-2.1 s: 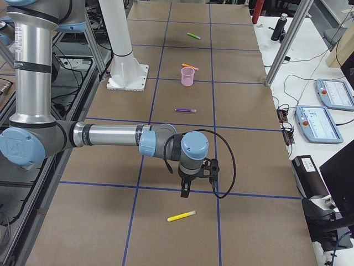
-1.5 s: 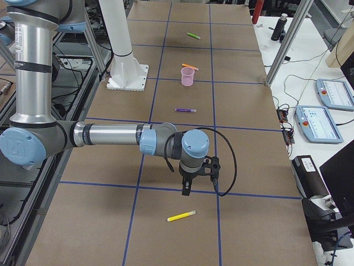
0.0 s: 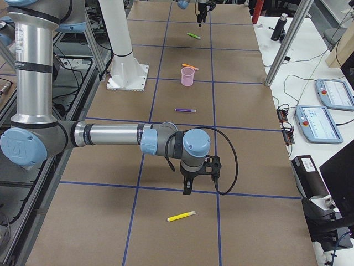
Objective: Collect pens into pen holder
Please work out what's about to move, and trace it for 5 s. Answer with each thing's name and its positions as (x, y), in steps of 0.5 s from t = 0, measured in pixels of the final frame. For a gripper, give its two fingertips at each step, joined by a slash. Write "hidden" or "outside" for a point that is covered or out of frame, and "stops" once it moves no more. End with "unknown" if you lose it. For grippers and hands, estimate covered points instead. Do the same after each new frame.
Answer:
green pen: (194, 36) (194, 36) (194, 36) (194, 36) (194, 36) (194, 36) (194, 36) (193, 36) (193, 36) (196, 33) (201, 31)
robot's left gripper: (204, 25)/(200, 29) (202, 32)/(198, 36) (202, 34)/(198, 38) (201, 35)/(197, 39) (200, 36)/(196, 40) (198, 37)/(195, 41) (197, 38)/(194, 41) (195, 39)/(195, 40) (195, 39)/(194, 40) (199, 36)/(198, 36) (205, 32)/(205, 32)
robot's right gripper: (188, 170)/(186, 190) (190, 168)/(189, 188) (188, 168)/(187, 187) (190, 172)/(191, 192) (189, 175)/(190, 194) (189, 175)/(190, 195) (189, 175)/(190, 194) (190, 175)/(191, 194) (190, 174)/(192, 194) (189, 178)/(190, 197) (188, 193)/(191, 212)

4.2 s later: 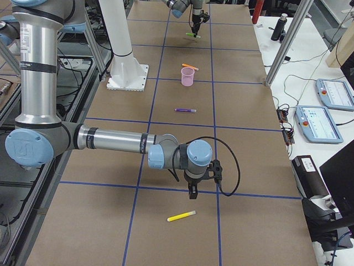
green pen: (193, 35) (198, 32) (203, 30) (207, 28) (211, 27) (211, 27) (211, 27) (211, 28) (211, 28) (210, 31) (205, 40)
yellow pen: (181, 216) (181, 216) (181, 216) (181, 216) (181, 216) (181, 216) (181, 216) (181, 216) (182, 215) (184, 213) (190, 208)
robot's left gripper: (196, 38)/(195, 39) (201, 34)/(200, 35) (209, 29)/(208, 30) (214, 27)/(214, 27) (214, 28)/(214, 29) (214, 30)/(214, 30) (214, 30)/(214, 30) (214, 30)/(214, 30) (214, 30)/(214, 30) (215, 30)/(215, 30) (212, 41)/(211, 42)
robot's right gripper: (190, 175)/(191, 194) (188, 182)/(190, 202) (187, 197)/(192, 217) (187, 202)/(191, 221) (189, 203)/(194, 222) (189, 202)/(194, 221) (189, 204)/(194, 222) (189, 206)/(193, 221) (190, 211)/(191, 215) (193, 208)/(194, 212) (201, 202)/(202, 206)

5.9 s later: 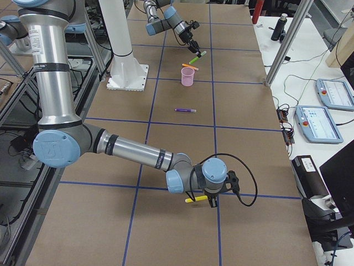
green pen: (197, 57) (195, 62) (192, 68) (190, 70) (188, 73) stops
yellow pen: (200, 198) (201, 196) (201, 193) (204, 191) (206, 189) (213, 179) (222, 167) (229, 160) (232, 161) (231, 158) (228, 145)
robot's left gripper: (201, 57)/(200, 58) (202, 63)/(202, 64) (195, 68)/(195, 68) (193, 69)/(192, 70) (194, 68)/(193, 69) (197, 64)/(194, 67) (204, 59)/(200, 62) (206, 51)/(203, 55) (205, 52)/(203, 55) (203, 56)/(200, 60) (199, 62)/(195, 67)
robot's right gripper: (209, 195)/(210, 199) (211, 191)/(211, 195) (211, 190)/(212, 193) (212, 189)/(213, 192) (215, 186)/(216, 189) (226, 176)/(227, 180) (235, 161)/(236, 165) (240, 152)/(241, 156) (242, 156)/(244, 159) (243, 150)/(244, 154) (238, 137)/(240, 140)

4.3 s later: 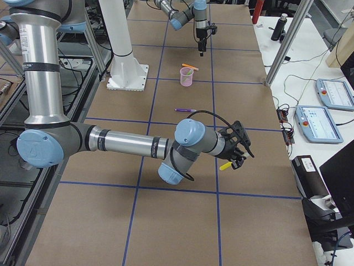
yellow pen: (232, 163) (229, 149) (226, 136) (224, 123) (223, 117) (221, 112) (220, 111) (220, 109) (216, 96) (210, 82) (203, 68)
orange pen: (190, 67) (190, 67) (190, 67) (190, 67) (190, 67) (190, 67) (190, 67) (190, 67) (190, 66) (196, 60) (203, 52)
robot's left gripper: (204, 54)/(201, 58) (200, 60)/(197, 65) (197, 64)/(194, 70) (197, 65)/(193, 71) (196, 66)/(193, 71) (195, 68)/(193, 71) (194, 68)/(192, 71) (193, 69)/(192, 71) (193, 69)/(192, 70) (197, 65)/(197, 66) (206, 55)/(205, 56)
robot's right gripper: (243, 154)/(244, 158) (240, 142)/(242, 145) (235, 125)/(237, 128) (233, 113)/(235, 116) (230, 104)/(233, 107) (229, 102)/(231, 104) (229, 101)/(231, 104) (228, 100)/(230, 103) (224, 87)/(226, 90) (222, 69)/(223, 71) (215, 56)/(216, 58)

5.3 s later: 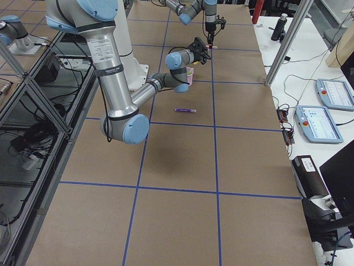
yellow pen: (199, 60) (193, 59) (190, 64) (189, 69) (187, 74) (187, 75) (187, 75) (187, 75) hidden hidden hidden
orange pen: (208, 47) (211, 41) (217, 32) (220, 28) (222, 24) (224, 22) (226, 21) (228, 19) (226, 25) (223, 31) (219, 37)
robot's left gripper: (211, 49)/(210, 50) (215, 43)/(214, 44) (220, 34)/(220, 35) (224, 29)/(223, 30) (225, 25)/(225, 27) (230, 18)/(230, 19) (233, 15)/(233, 16) (232, 19)/(232, 19) (229, 26)/(229, 26) (228, 31)/(228, 32) (224, 36)/(224, 37)
robot's right gripper: (205, 51)/(207, 53) (198, 50)/(200, 52) (195, 56)/(196, 58) (194, 60)/(196, 62) (192, 58)/(197, 64) (192, 52)/(199, 62) (198, 63)/(201, 75) (198, 81)/(197, 92) (196, 93)/(195, 103) (193, 96)/(193, 107) (191, 99)/(192, 109)

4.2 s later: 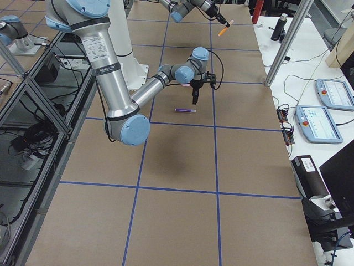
orange pen: (226, 28) (222, 34) (218, 40) (214, 43) (214, 45) (213, 45) (213, 45) (213, 45) (208, 48) (202, 52) (196, 56)
purple pen: (185, 110) (185, 110) (185, 110) (185, 110) (185, 110) (185, 110) (185, 111) (185, 111) (187, 108) (190, 104) (193, 101)
robot's left gripper: (229, 28)/(229, 28) (227, 33)/(227, 33) (221, 39)/(221, 39) (218, 43)/(218, 44) (217, 44)/(217, 45) (217, 44)/(217, 45) (217, 45)/(216, 45) (216, 45)/(216, 45) (216, 45)/(216, 46) (208, 50)/(207, 51) (199, 56)/(199, 56)
robot's right gripper: (195, 94)/(194, 104) (192, 97)/(192, 107) (191, 100)/(192, 110) (191, 103)/(192, 113) (190, 106)/(190, 113) (189, 107)/(189, 115) (188, 109)/(189, 115) (189, 111)/(189, 113) (190, 107)/(190, 109) (194, 103)/(194, 105) (196, 101)/(196, 103)

